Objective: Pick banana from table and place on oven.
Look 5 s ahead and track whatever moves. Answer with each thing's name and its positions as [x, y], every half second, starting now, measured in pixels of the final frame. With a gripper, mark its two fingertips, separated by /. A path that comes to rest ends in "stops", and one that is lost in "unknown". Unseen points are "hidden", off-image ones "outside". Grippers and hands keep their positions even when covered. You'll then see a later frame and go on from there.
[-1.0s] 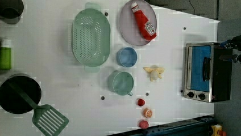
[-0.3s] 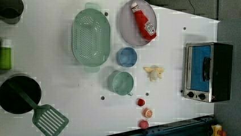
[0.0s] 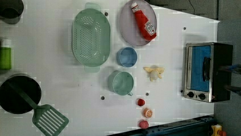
peeled toy banana: [154, 73] [154, 73] [154, 73] [153, 72] [157, 72] [170, 70] [208, 65] [235, 63] [232, 69] [229, 75] [226, 76]
black robot gripper: [218, 68]/[224, 87] [169, 70]/[177, 84] [154, 72]/[162, 83] [153, 71]/[158, 78] [156, 71]/[160, 75] [162, 70]/[167, 74] outside outside outside [229, 74]/[234, 79] [229, 71]/[236, 82]

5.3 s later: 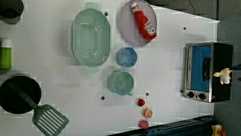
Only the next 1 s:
black robot gripper: [229, 69]/[238, 85] [215, 56]/[224, 72] [207, 48]/[215, 63]

